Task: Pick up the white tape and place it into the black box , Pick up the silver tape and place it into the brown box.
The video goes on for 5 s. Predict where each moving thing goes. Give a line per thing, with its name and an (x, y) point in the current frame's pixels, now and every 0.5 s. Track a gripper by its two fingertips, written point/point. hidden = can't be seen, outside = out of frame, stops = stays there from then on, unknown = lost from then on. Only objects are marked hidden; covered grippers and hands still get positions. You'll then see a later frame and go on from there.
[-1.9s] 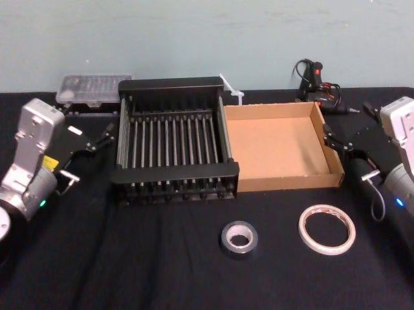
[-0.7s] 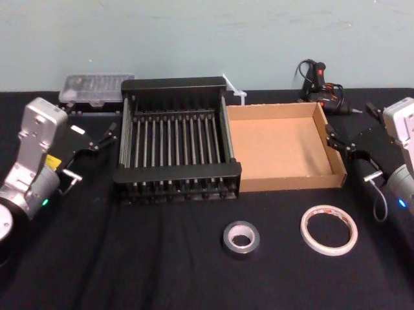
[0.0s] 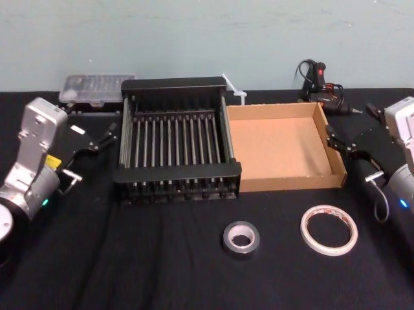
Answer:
robot's right gripper: (331, 126)/(369, 108) (339, 132)/(377, 115) (349, 158)/(387, 141) (343, 204)/(378, 186) (336, 216)/(369, 199) (331, 219)/(364, 203) (329, 222)/(361, 207) (328, 224)/(360, 209) (328, 225)/(360, 209) (329, 224)/(359, 209) (336, 220)/(351, 213)

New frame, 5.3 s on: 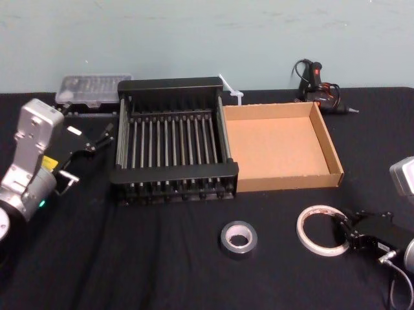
white tape roll: (324, 231) (327, 232) (328, 227) (333, 206) (330, 181) (310, 158) (279, 136) (248, 130) (218, 126) (208, 134) (203, 146)
robot's right gripper: (341, 218)/(348, 215) (344, 218)/(347, 216) (344, 215)/(348, 213) (350, 195)/(354, 193) (351, 167)/(355, 165) (331, 146)/(334, 144) (298, 121)/(302, 119) (264, 113)/(268, 110) (237, 109)/(240, 107) (223, 105)/(227, 103) (221, 107)/(229, 101)

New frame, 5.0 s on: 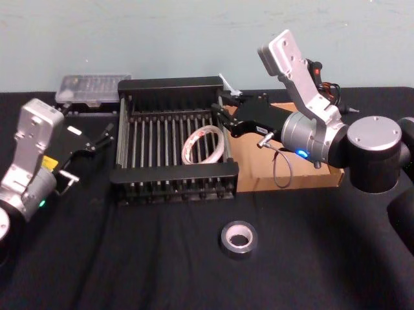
robot's right gripper: (221, 107)/(229, 101) (213, 112)/(235, 96) (210, 115)/(239, 93) (219, 117)/(249, 95) (250, 143)/(281, 121) (255, 197)/(284, 173) (246, 220)/(273, 195) (242, 230)/(267, 204) (240, 234)/(264, 208) stops

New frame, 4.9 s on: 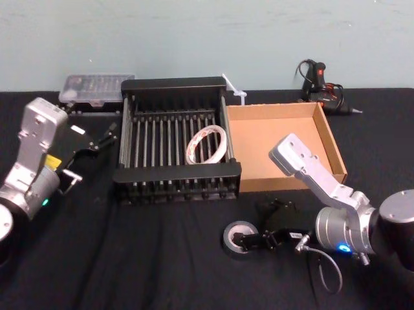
silver tape roll: (241, 240) (241, 240) (242, 238) (243, 237) (246, 227) (266, 186) (285, 150) (289, 135) (289, 131) (289, 138) (289, 147)
robot's right gripper: (239, 236)/(263, 210) (240, 234)/(261, 212) (246, 227)/(256, 217) (250, 224)/(254, 220) (252, 216)/(256, 212) (277, 175)/(281, 171) (300, 139)/(305, 136) (302, 127)/(308, 125) (302, 122)/(308, 121) (299, 123)/(309, 120) (290, 126)/(315, 118)

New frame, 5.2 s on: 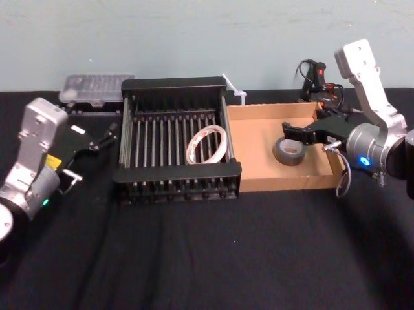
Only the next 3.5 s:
robot's right gripper: (287, 127)/(318, 117) (288, 122)/(323, 110) (305, 116)/(344, 101) (311, 143)/(350, 127) stops

